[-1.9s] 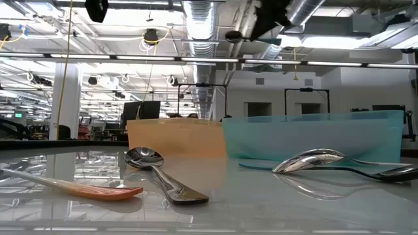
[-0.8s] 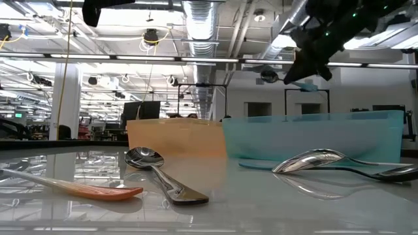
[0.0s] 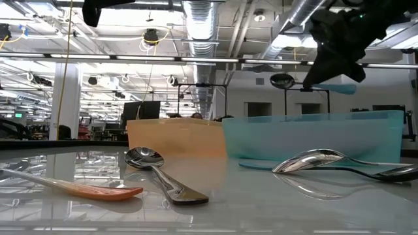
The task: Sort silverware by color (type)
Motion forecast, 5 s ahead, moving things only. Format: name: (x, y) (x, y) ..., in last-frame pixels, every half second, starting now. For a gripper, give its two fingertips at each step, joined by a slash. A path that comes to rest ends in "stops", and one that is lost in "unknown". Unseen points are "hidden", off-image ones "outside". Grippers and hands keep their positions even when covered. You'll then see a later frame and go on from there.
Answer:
small spoon with blue handle: (313, 85) (321, 130) (328, 150) (331, 154) stops
translucent teal bin: (313, 138) (313, 138) (313, 138) (313, 138) (313, 138) (313, 138) (313, 138) (313, 138) (313, 138) (310, 138) (304, 138)
robot's left gripper: outside (135, 1)/outside (135, 2)/outside (132, 12)/(133, 6) (124, 3)/outside (82, 0)/outside (97, 14)/(91, 5) (100, 23)/(95, 15) (105, 28)/(102, 21) (113, 34)/(111, 28) (113, 35)/(111, 30)
robot's right gripper: (303, 84)/(303, 84) (305, 125)/(305, 125) (305, 132)/(305, 132) (298, 107)/(303, 113) (288, 22)/(290, 35) outside/(329, 19) (355, 15)/(347, 42) outside/(397, 106) outside/(411, 146) outside/(411, 163) outside/(392, 175)

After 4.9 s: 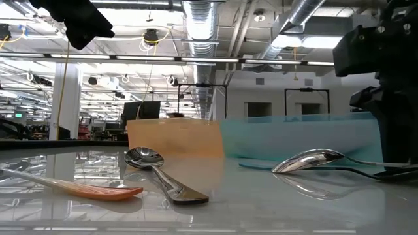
spoon with orange handle: (349, 161) (350, 155) (350, 148) (328, 122) (272, 67) (240, 68) (221, 75) (203, 80) (193, 89) (195, 102) (197, 116)
robot's left gripper: (113, 35)/(111, 29) (115, 43)/(114, 38) (116, 44)/(115, 38) (117, 42)/(116, 37) (117, 41)/(116, 35) (118, 42)/(117, 36) (121, 44)/(121, 39) (123, 47)/(125, 42) (122, 50)/(124, 46) (120, 52)/(122, 49) (120, 53)/(122, 50)
robot's right gripper: outside/(394, 174) outside/(402, 178) outside (412, 133)/(410, 133) (301, 67)/(300, 68) (244, 71)/(244, 71) (236, 83)/(235, 83) (205, 77)/(205, 77) (199, 102)/(198, 102) (203, 118)/(203, 118) (209, 123)/(209, 123)

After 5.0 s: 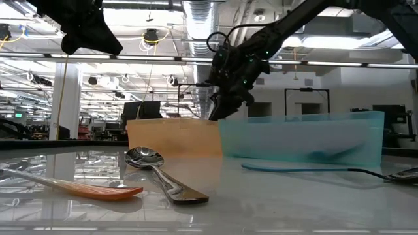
spoon with orange handle: (197, 116) (198, 117) (198, 119) (196, 125) (192, 127) (178, 142) (175, 146) stops
robot's left gripper: (120, 53)/(122, 50) (119, 55)/(121, 52) (119, 55)/(122, 52) (119, 55)/(122, 52) (119, 55)/(122, 52) (119, 55)/(122, 52) (119, 55)/(121, 52) (119, 54)/(120, 51) (117, 49)/(115, 45) (125, 82)/(110, 73) (156, 108)/(149, 92)
robot's right gripper: (209, 123)/(209, 123) (209, 125)/(208, 125) (208, 127)/(208, 127) (211, 133)/(211, 133) (209, 131)/(208, 131) (207, 128)/(207, 128) (192, 66)/(192, 67) (214, 4)/(214, 8) outside outside outside

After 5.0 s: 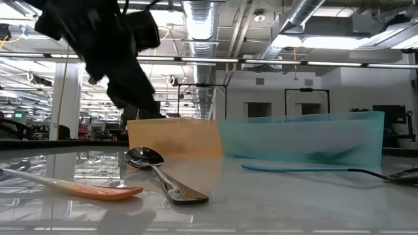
plain silver spoon: (164, 176) (164, 176) (164, 181) (203, 127) (215, 40) (218, 57) (221, 55) (223, 52) (236, 45) (251, 38) (299, 65)
robot's left gripper: (156, 108)/(149, 92) (143, 166)/(141, 157) (132, 169)/(132, 168) (169, 97)/(169, 97) (178, 27)/(178, 27) (174, 52)/(174, 52) (179, 50)/(179, 50) (179, 48)/(179, 48) (179, 48)/(179, 48) (164, 43)/(167, 31) (158, 47)/(163, 37)
robot's right gripper: outside outside outside outside outside (218, 5)/(223, 16) (197, 48)/(206, 54) (208, 60)/(214, 62) (214, 62)/(214, 62) (249, 47)/(249, 47) (298, 68)/(298, 68)

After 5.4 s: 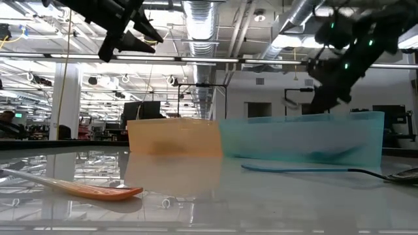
plain silver spoon: (312, 110) (313, 148) (316, 152) stops
robot's left gripper: (155, 51)/(162, 42) (155, 53)/(162, 45) (154, 56)/(161, 48) (161, 53)/(164, 43) outside outside outside outside outside outside outside
robot's right gripper: (307, 115)/(307, 115) (305, 143)/(305, 143) (301, 147)/(303, 147) (287, 108)/(290, 110) (280, 47)/(282, 56) outside outside (269, 28)/(270, 49) (323, 111)/(321, 118) (332, 119)/(331, 123) (342, 140)/(335, 150)

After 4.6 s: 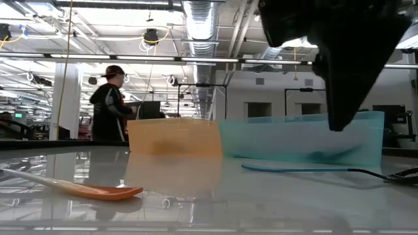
long utensil with blue handle: (337, 172) (337, 172) (337, 172) (337, 172) (340, 171) (328, 155) (314, 136) (299, 117) (296, 111) (297, 113) (305, 134)
robot's left gripper: outside outside outside outside outside outside outside outside outside outside (136, 10)/(141, 4)
robot's right gripper: (339, 123)/(336, 127) (333, 143)/(326, 154) (336, 167)/(333, 172) (323, 178)/(324, 177) (335, 191)/(336, 187) (336, 188)/(336, 188) (309, 151)/(309, 152) (264, 116)/(264, 116) (267, 95)/(267, 95) (281, 108)/(281, 108) (290, 123)/(290, 123)

